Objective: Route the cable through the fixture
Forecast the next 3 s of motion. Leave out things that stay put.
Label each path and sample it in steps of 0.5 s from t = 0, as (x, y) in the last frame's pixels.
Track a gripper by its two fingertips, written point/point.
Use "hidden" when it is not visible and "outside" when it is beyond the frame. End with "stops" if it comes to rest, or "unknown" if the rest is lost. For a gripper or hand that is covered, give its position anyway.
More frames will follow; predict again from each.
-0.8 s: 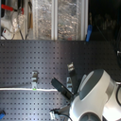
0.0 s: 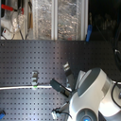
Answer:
white cable with green band: (39, 87) (38, 86) (36, 86) (35, 86) (33, 86) (32, 85) (30, 86)
robot's right gripper: (75, 91)/(75, 90) (73, 88)/(73, 87) (72, 87)/(72, 86) (69, 86)/(69, 85) (66, 86)/(66, 85) (64, 85)/(64, 84) (63, 88)/(63, 87)

